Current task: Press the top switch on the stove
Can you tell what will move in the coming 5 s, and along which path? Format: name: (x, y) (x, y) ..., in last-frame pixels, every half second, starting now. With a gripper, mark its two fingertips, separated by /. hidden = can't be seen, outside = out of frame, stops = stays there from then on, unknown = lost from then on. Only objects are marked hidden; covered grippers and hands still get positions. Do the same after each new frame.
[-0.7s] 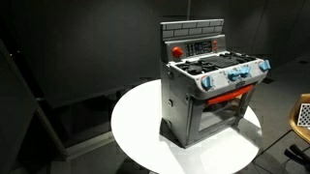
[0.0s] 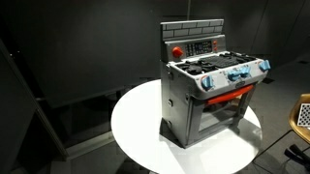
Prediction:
black robot gripper: outside outside outside (282, 46)/(293, 40) (260, 45)/(273, 38) (241, 45)/(254, 39) (227, 44)/(240, 39) (218, 43)/(231, 38) (217, 43)/(230, 38) (225, 42)/(239, 37) (243, 40)/(256, 34)

